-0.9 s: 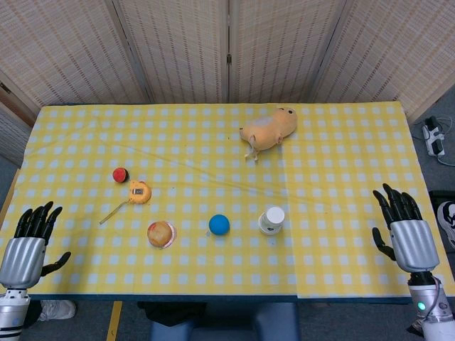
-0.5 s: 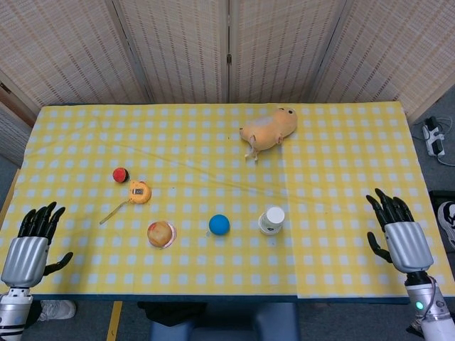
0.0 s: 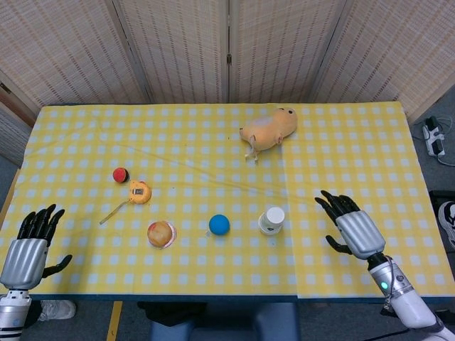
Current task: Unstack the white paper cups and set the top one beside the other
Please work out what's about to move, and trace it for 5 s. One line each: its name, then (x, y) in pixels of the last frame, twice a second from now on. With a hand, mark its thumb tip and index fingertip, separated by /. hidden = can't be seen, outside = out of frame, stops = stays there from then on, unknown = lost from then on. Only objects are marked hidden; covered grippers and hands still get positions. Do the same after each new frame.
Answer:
white paper cup: (272, 220) (272, 220) (272, 220) (272, 220) (272, 220) (271, 219) (275, 215) (281, 213) (279, 213) (283, 208) (305, 206)
white paper cup: (271, 222) (271, 222) (271, 222) (271, 222) (271, 222) (270, 221) (274, 217) (280, 214) (278, 214) (278, 215) (282, 211)
right robot hand: (328, 237)/(316, 198) (296, 232)/(281, 198) (283, 230)/(269, 200) (279, 227)/(267, 202) (277, 226)/(267, 205) (277, 224)/(268, 205) (281, 221)/(272, 202) (287, 219)/(276, 200) (285, 220)/(275, 200) (290, 217)/(280, 196) (312, 215)/(304, 193)

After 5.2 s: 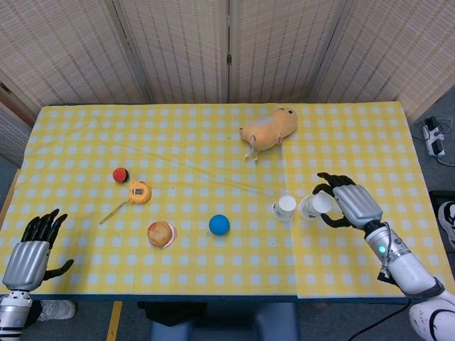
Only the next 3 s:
right robot hand: (322, 215)/(314, 193) (326, 213)/(319, 193) (315, 211)/(308, 192) (314, 212)/(307, 190) (316, 212)/(308, 186) (327, 208)/(320, 175) (365, 215)/(363, 178)

